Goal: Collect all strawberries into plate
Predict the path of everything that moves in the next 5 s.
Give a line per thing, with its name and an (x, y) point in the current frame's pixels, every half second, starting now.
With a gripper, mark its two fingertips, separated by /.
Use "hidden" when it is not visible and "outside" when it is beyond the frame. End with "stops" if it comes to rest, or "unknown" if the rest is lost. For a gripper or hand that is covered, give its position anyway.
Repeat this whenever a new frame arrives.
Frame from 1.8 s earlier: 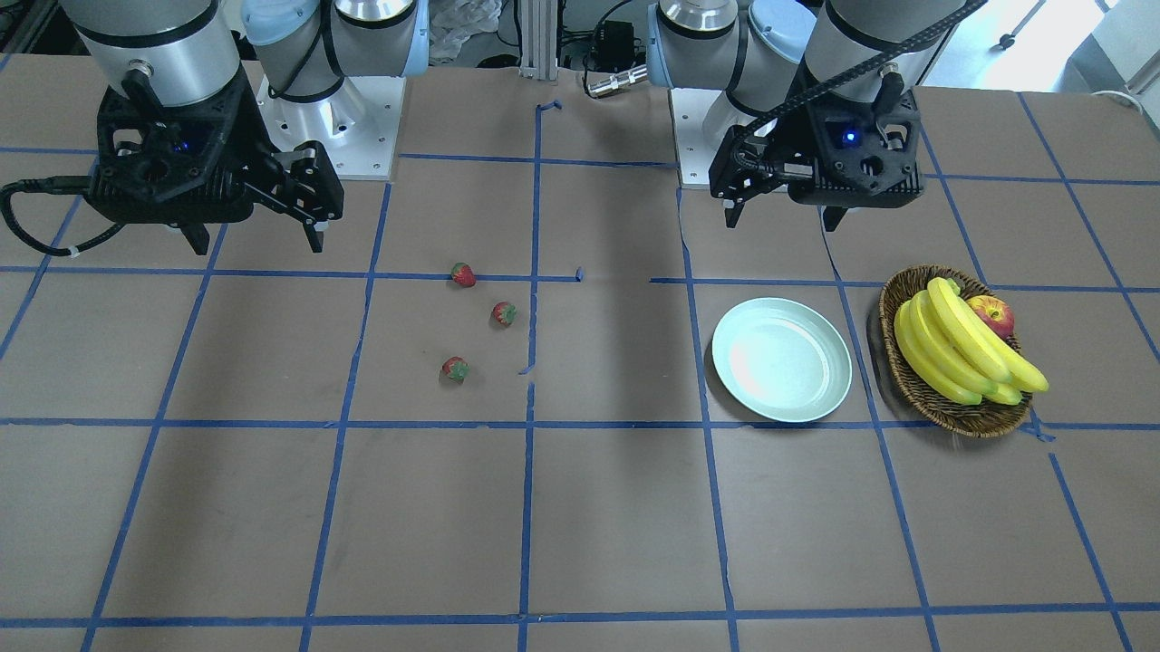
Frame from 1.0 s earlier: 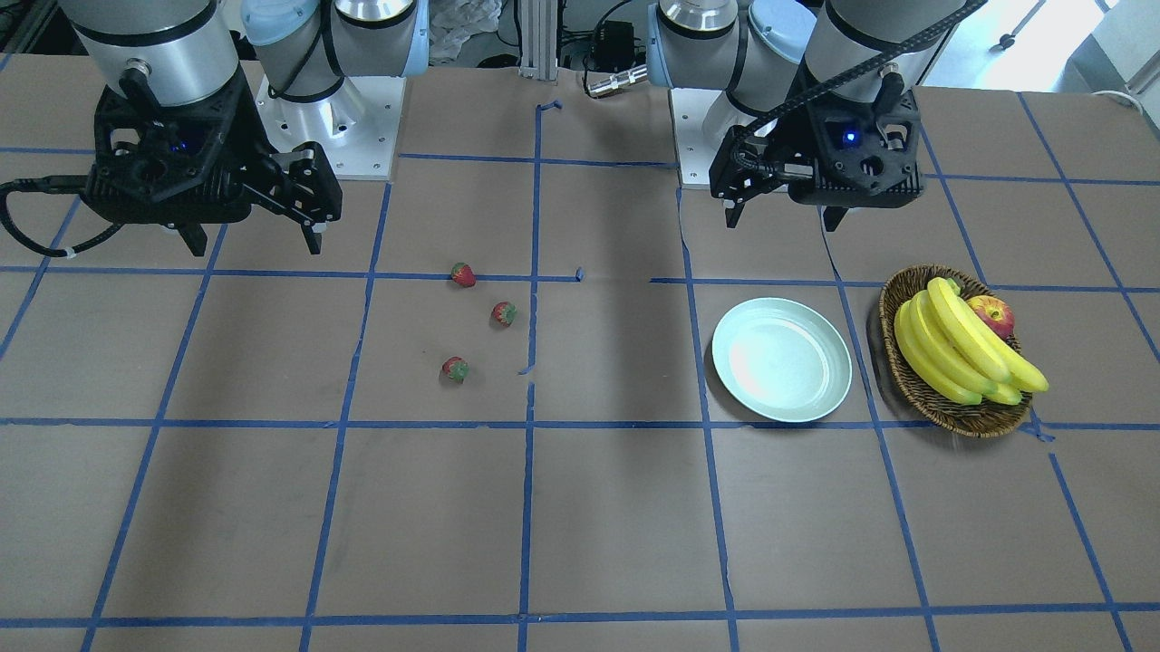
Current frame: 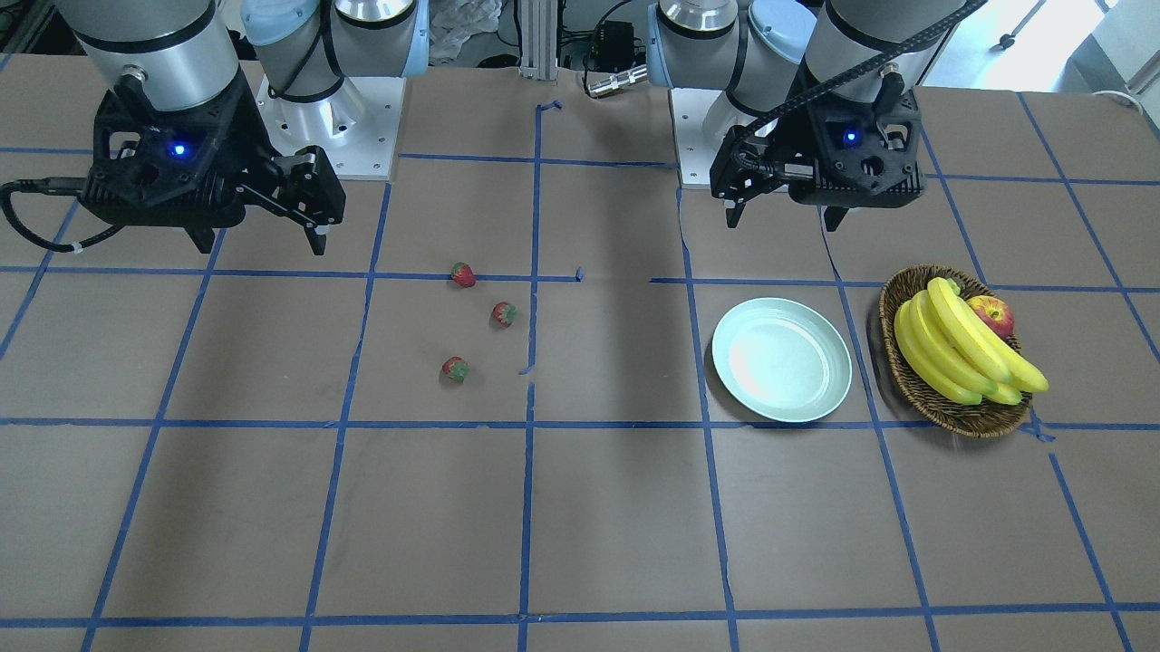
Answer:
red strawberry: (453, 369) (453, 369) (453, 369) hidden hidden hidden hidden hidden (540, 366) (571, 361) (593, 357)
robot's right gripper: (315, 250)/(203, 243) (328, 280)/(221, 275) (377, 303)/(288, 302) (441, 326)/(370, 324) (444, 350)/(382, 347) (462, 360)/(404, 355) (454, 358)/(417, 355) (458, 368)/(434, 366) (557, 353)/(533, 352) (589, 342)/(557, 342) (547, 322)/(482, 322)

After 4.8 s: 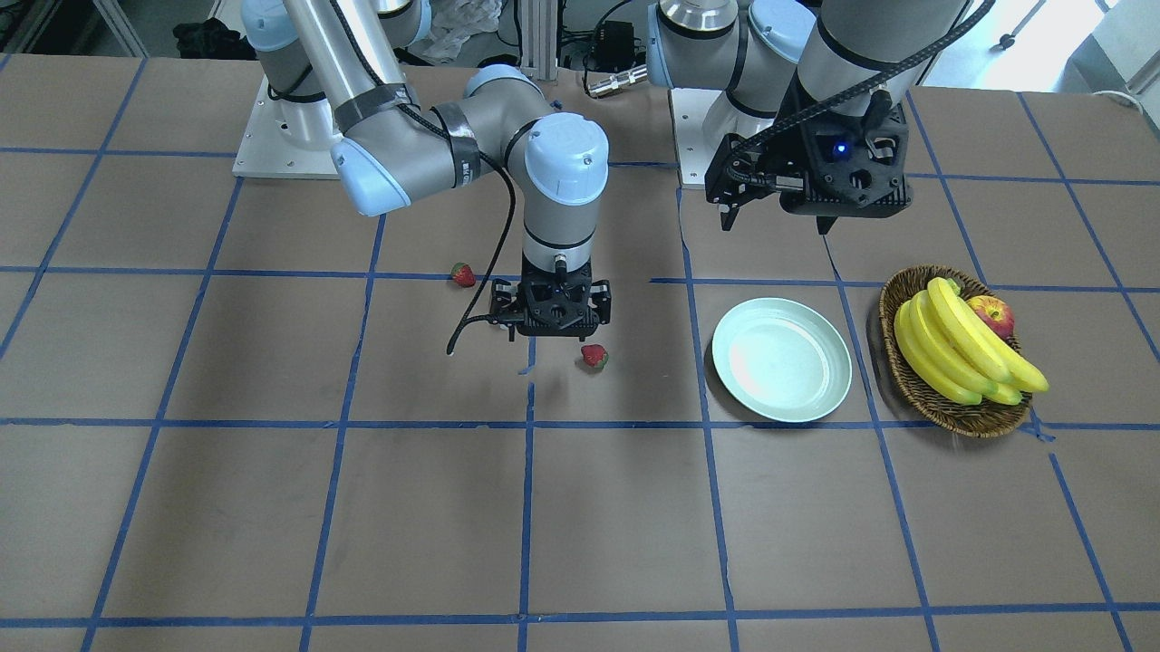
robot's right gripper: (568, 331)/(507, 329) (523, 305)/(465, 309) (513, 291)/(458, 296) (508, 289)/(466, 293) (502, 294)/(482, 296) (504, 296)/(479, 298) (503, 299)/(481, 301) (527, 311)/(505, 311) (547, 325)/(526, 324) (554, 328)/(508, 325) (498, 296)/(436, 299)

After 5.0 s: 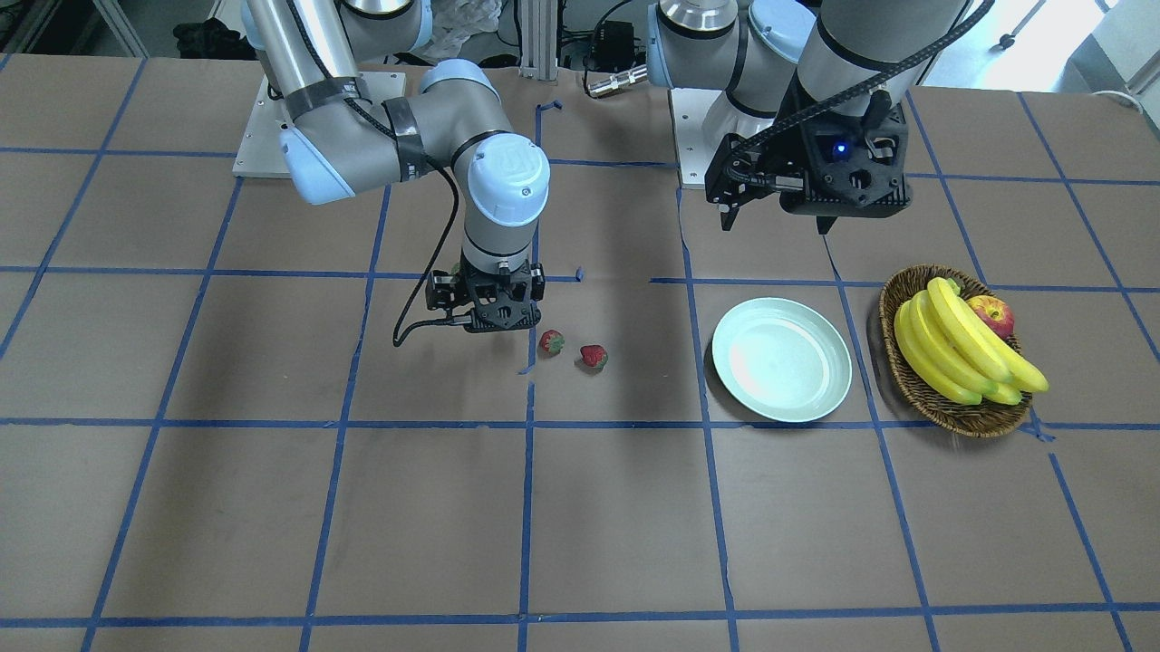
red strawberry: hidden hidden hidden hidden hidden hidden (560, 331) hidden hidden hidden (604, 337)
robot's right gripper: (502, 297)/(440, 300) (470, 275)/(408, 280) (470, 249)/(411, 256) (472, 247)/(418, 254) (457, 256)/(436, 259) (486, 284)/(465, 285) (575, 317)/(552, 316) (609, 310)/(588, 309) (610, 313)/(567, 310) (512, 296)/(443, 297) (364, 249)/(272, 258)

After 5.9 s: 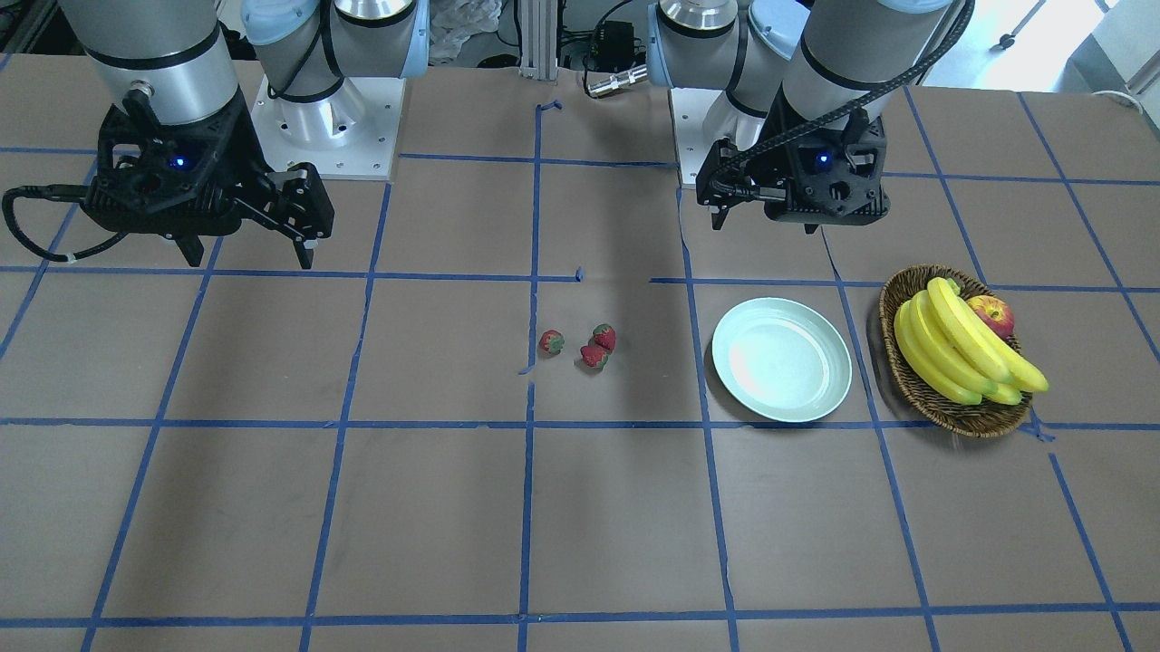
red strawberry: (551, 342) (551, 342) (551, 342) (551, 342) (551, 342) hidden hidden (551, 342) hidden hidden (625, 364)
robot's left gripper: (808, 245)/(725, 238) (800, 255)/(719, 248) (726, 292)/(654, 282) (660, 318)/(597, 309) (625, 338)/(563, 338) (593, 315)/(538, 340) (568, 308)/(534, 352) (556, 315)/(528, 357) (538, 323)/(524, 341) (545, 339)/(531, 352) (620, 354)/(602, 365)
robot's right gripper: (302, 263)/(192, 255) (334, 268)/(229, 260) stops

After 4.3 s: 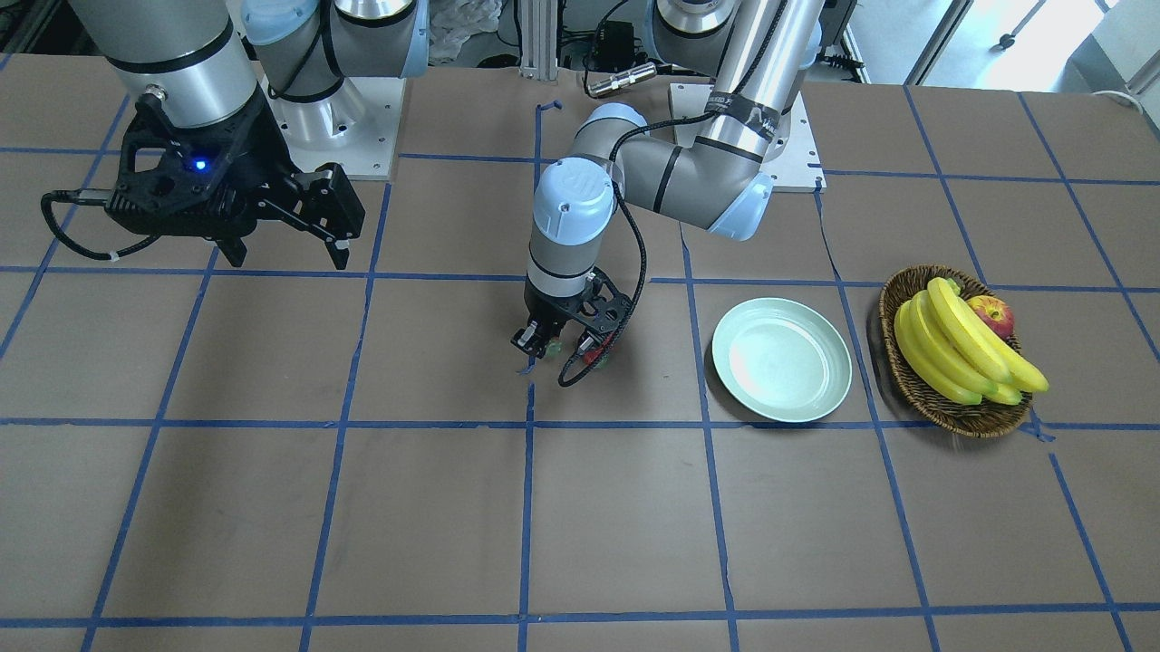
red strawberry: hidden (625, 364) hidden hidden hidden (801, 331) (801, 331) (801, 331) (801, 331) (801, 331) hidden
robot's left gripper: (537, 328)/(525, 342) (579, 355)/(563, 368) (682, 350)/(663, 358) (759, 338)/(740, 342) (768, 339)/(736, 343) (703, 339)/(646, 353) (617, 333)/(561, 344) (601, 339)/(561, 341) (593, 342)/(570, 344) (597, 346)/(574, 347) (668, 329)/(646, 330)

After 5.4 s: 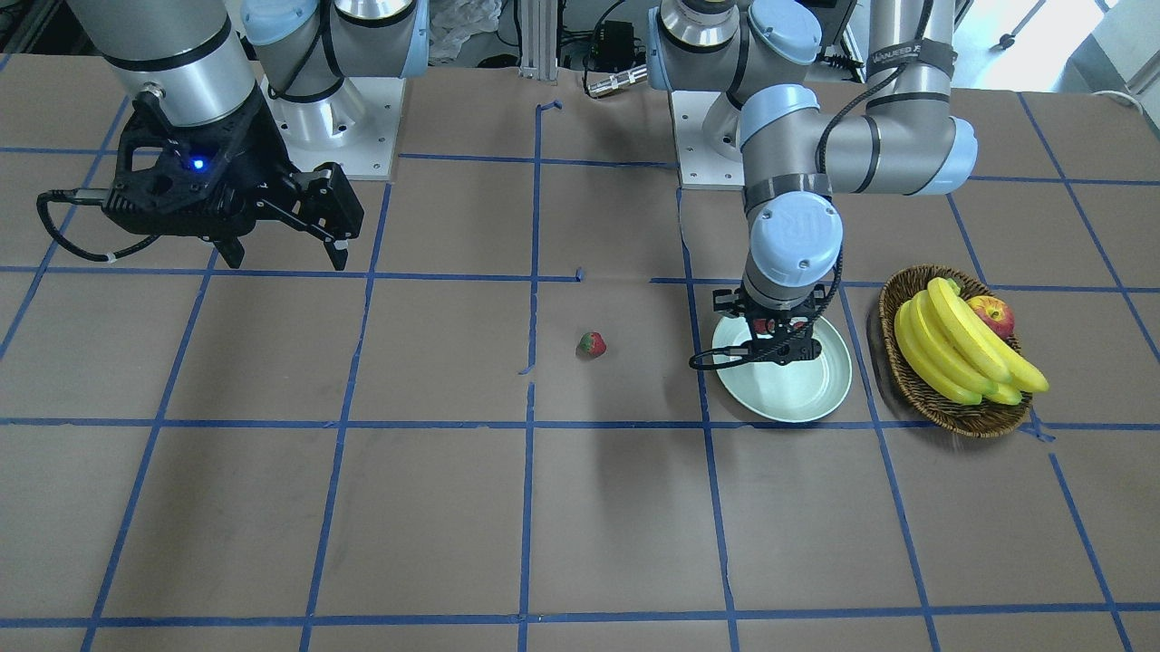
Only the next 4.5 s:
red strawberry: (591, 344) (591, 344) (591, 344) hidden hidden hidden hidden hidden hidden (770, 362)
robot's left gripper: (755, 314)/(734, 314) (777, 326)/(742, 326) (694, 328)/(635, 336) (605, 319)/(555, 335) (590, 326)/(550, 339) (585, 334)/(565, 340) (644, 348)/(622, 353) (756, 356)/(734, 357) (783, 355)/(742, 358) (764, 332)/(691, 325)

